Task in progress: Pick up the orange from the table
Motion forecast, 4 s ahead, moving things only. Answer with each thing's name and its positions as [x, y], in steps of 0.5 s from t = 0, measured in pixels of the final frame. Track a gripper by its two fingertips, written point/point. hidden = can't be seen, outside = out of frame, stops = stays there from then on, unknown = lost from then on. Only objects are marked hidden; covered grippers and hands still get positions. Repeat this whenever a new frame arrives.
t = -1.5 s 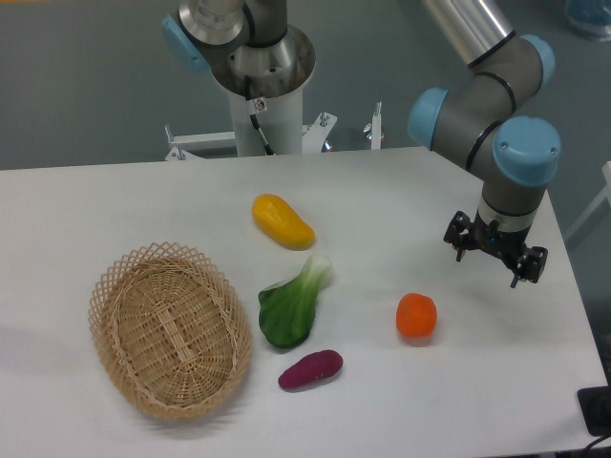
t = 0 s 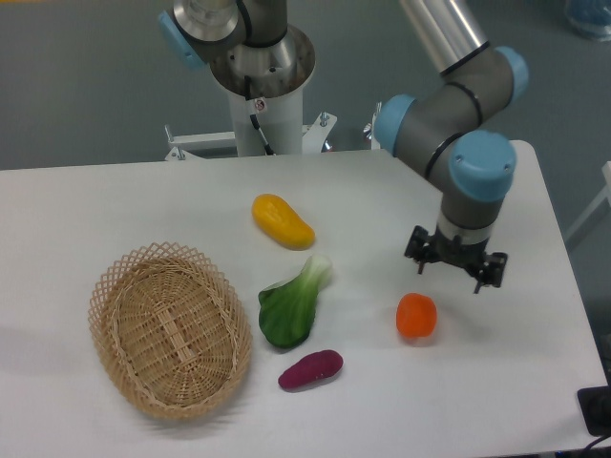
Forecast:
orange fruit: [416, 316] [416, 316] [416, 316] [416, 316] [416, 315] [425, 314] [445, 305] [457, 298] [464, 293]
gripper: [471, 288]/[420, 271] [448, 294]/[398, 277] [440, 303]/[390, 290] [435, 307]/[392, 296] [435, 308]/[400, 299] [445, 304]/[415, 298] [455, 295]/[434, 291] [475, 286]/[454, 280] [480, 285]/[458, 278]

